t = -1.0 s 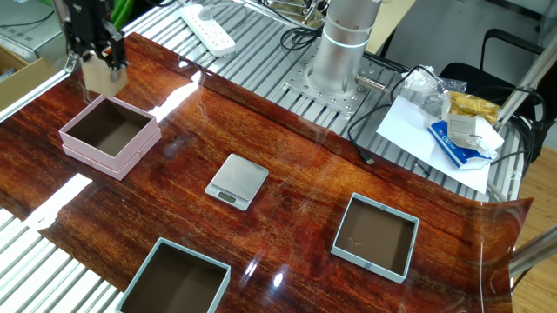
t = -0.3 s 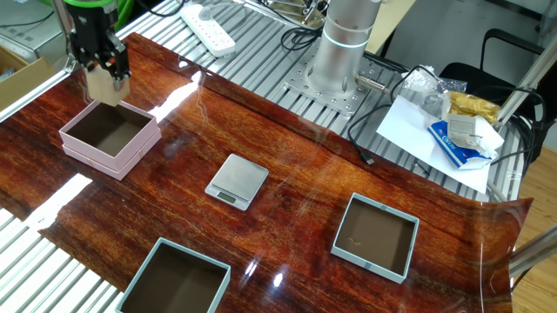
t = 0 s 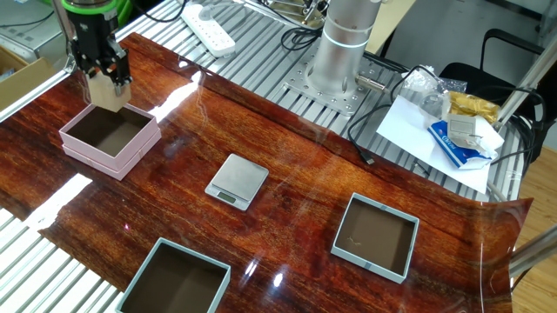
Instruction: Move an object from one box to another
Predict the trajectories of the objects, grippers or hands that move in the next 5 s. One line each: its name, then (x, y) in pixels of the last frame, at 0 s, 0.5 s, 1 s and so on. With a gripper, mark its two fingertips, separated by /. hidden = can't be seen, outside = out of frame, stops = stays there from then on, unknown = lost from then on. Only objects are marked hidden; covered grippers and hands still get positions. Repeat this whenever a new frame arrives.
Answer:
wooden block: (110, 91) (109, 97) (106, 105) (107, 113) (105, 120) (107, 118) (106, 119) stops
gripper: (118, 93)/(96, 84) (119, 99)/(97, 90) (114, 107)/(92, 98) (115, 116)/(93, 107) (114, 122)/(93, 113) stops

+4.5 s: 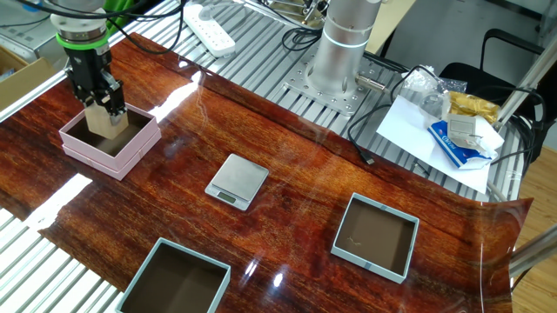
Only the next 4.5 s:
wooden block: (107, 119) (108, 123) (108, 127) (109, 130) (109, 131) (109, 131) (110, 131) (111, 137) stops
gripper: (114, 122)/(94, 113) (114, 123)/(94, 113) (116, 129)/(96, 119) (117, 134)/(97, 124) (117, 135)/(97, 125) (117, 135)/(98, 124) (117, 135)/(98, 125) (117, 135)/(99, 124) (119, 135)/(96, 121) (119, 135)/(96, 119)

